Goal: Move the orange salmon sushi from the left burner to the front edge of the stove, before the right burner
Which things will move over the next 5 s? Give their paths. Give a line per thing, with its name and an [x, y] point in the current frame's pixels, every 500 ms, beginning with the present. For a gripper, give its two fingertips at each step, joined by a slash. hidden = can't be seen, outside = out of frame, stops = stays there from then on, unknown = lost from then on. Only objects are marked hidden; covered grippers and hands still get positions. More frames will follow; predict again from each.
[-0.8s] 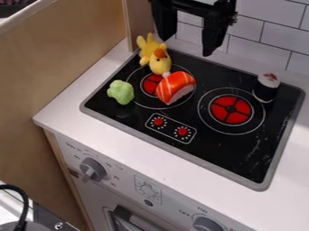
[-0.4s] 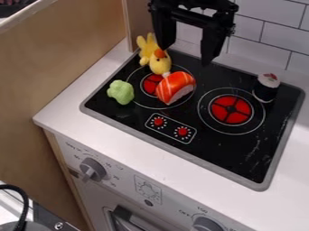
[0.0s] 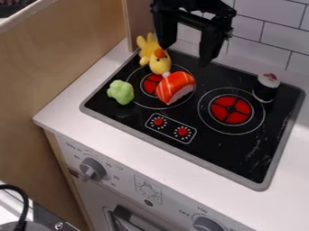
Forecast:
orange salmon sushi: [175, 87] [175, 87] [175, 87] [175, 87] [174, 87] [173, 83] [171, 78] [185, 74] [216, 93] [230, 110] [228, 123]
black robot gripper: [165, 49]/[203, 67] [160, 49]/[192, 67] [157, 62]/[186, 78] [156, 72]/[185, 86] [158, 83]/[185, 98] [158, 82]/[183, 96] [157, 81]/[181, 94] [169, 78]/[196, 90] [199, 95]/[229, 110] [212, 112]/[243, 129] [209, 125]/[238, 145]

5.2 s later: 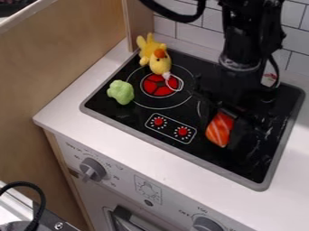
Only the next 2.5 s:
orange salmon sushi: [224, 127] [214, 143] [214, 145] stops
black robot gripper: [205, 129]/[234, 150] [192, 144]/[224, 164] [188, 148]/[225, 170] [191, 127]/[232, 149] [194, 103]/[236, 121] [196, 83]/[239, 98]

